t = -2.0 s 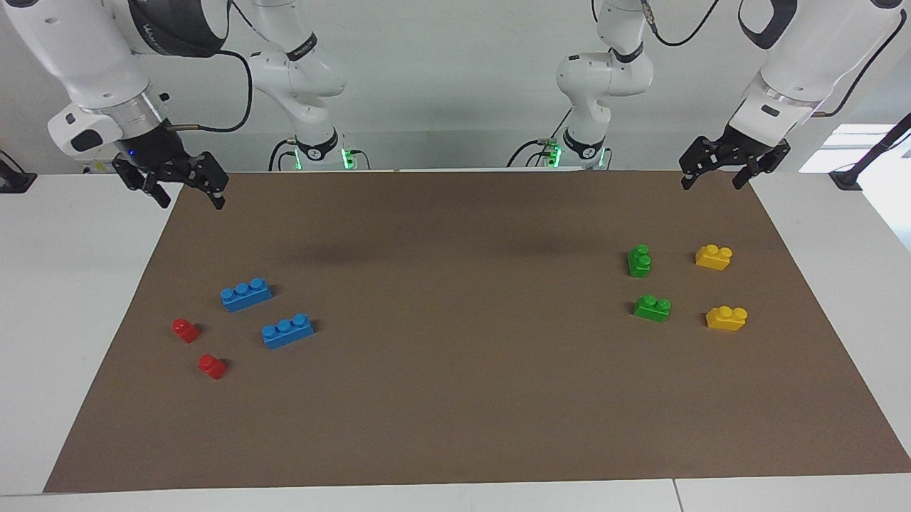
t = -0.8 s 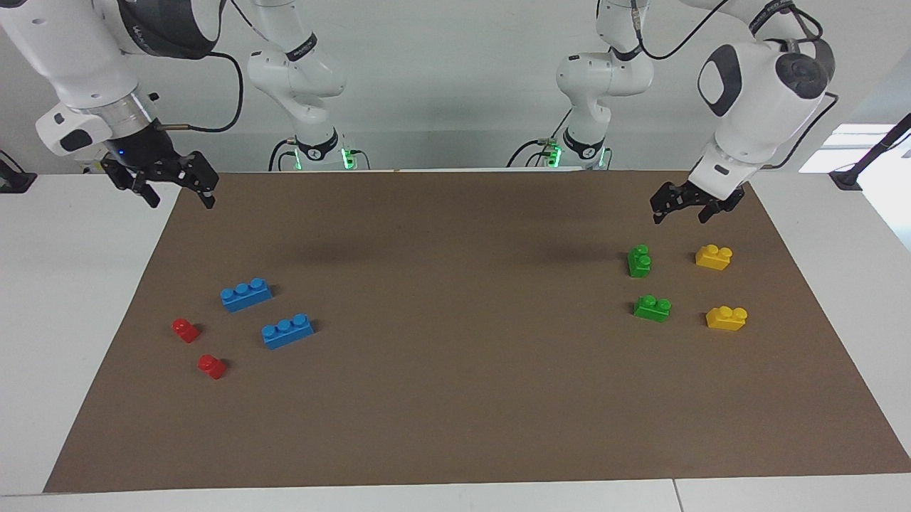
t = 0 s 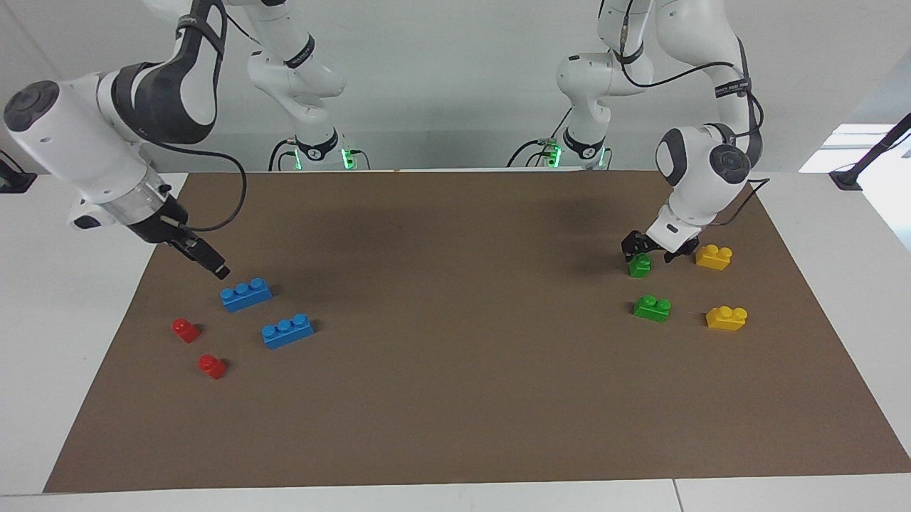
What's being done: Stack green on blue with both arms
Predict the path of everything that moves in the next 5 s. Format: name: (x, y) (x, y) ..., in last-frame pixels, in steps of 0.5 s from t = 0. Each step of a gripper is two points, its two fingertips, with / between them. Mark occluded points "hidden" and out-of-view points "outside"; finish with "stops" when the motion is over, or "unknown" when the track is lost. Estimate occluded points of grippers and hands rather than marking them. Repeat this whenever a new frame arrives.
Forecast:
green toy brick: (639, 262) (639, 262) (622, 256) (561, 244) (549, 248) (548, 255) (543, 253) (534, 253) (529, 256) (526, 256) (515, 252)
long blue toy brick: (288, 331) (288, 331) (288, 331) (288, 331) (288, 331) (288, 330) (288, 330) (289, 328) (307, 329) (370, 328) (456, 313)
left gripper: (222, 277)/(228, 273) (241, 327)/(251, 320) (268, 344)/(276, 333) (276, 339)/(280, 329) (274, 343)/(276, 331) (278, 349)/(270, 334) (274, 352)/(267, 335) (278, 347)/(269, 333) (296, 347)/(287, 335) (356, 341)/(350, 331) (442, 322)/(440, 312)
right gripper: (628, 260)/(668, 262) (629, 267)/(653, 267) (613, 261)/(630, 261) (556, 248)/(565, 255) (551, 254)/(559, 260) (552, 257)/(556, 265) (549, 256)/(553, 263) (540, 256)/(544, 263) (535, 258)/(539, 265) (531, 258)/(535, 265) (521, 255)/(525, 262)

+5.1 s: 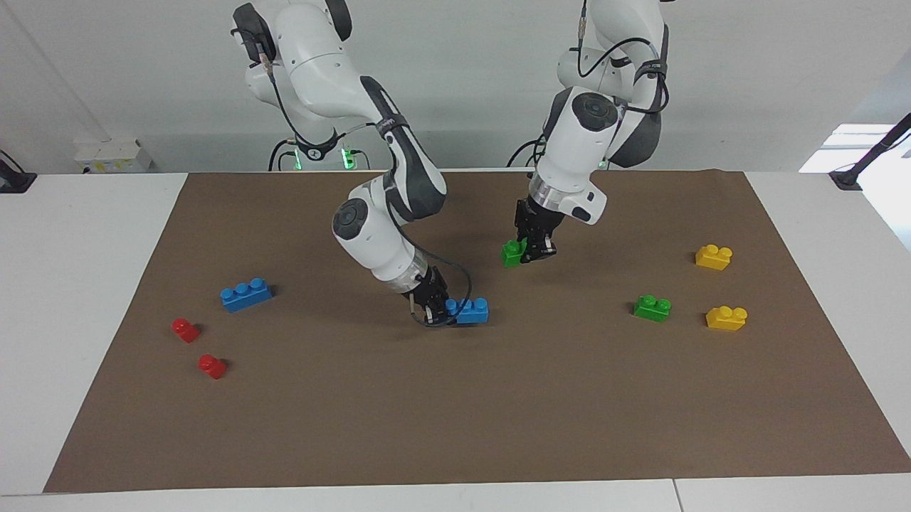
green toy brick: (514, 252) (514, 256) (503, 271) (477, 279) (470, 286) stops
left gripper: (451, 320)/(450, 310) (451, 315)/(450, 305) (450, 310)/(447, 300) (450, 310)/(447, 300) (450, 310)/(447, 300) (449, 310)/(447, 300) (449, 310)/(446, 300) (448, 310)/(446, 300) (426, 315)/(430, 307) (387, 323)/(405, 318) (295, 308)/(308, 303)
right gripper: (520, 255)/(524, 262) (520, 257)/(524, 264) (508, 273)/(514, 280) (479, 281)/(485, 288) (473, 288)/(480, 294) (470, 289)/(478, 295) (469, 288)/(476, 295) (469, 289)/(476, 296) (514, 281)/(524, 285) (590, 266)/(603, 265) (651, 226)/(661, 228)

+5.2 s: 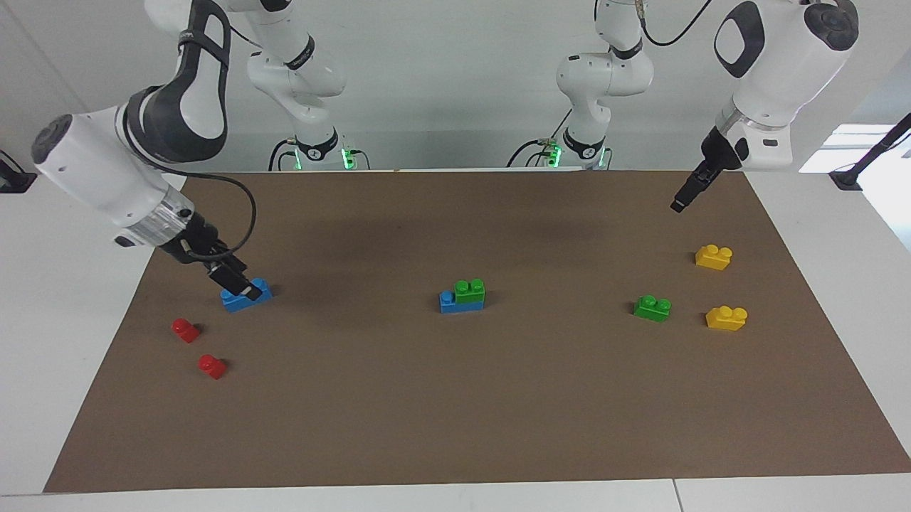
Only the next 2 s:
left gripper: (252, 299)/(260, 293) (176, 231)/(227, 234) (183, 214)/(237, 213) stops
right gripper: (672, 208)/(679, 212) (668, 209)/(681, 213) (660, 212)/(705, 205) stops

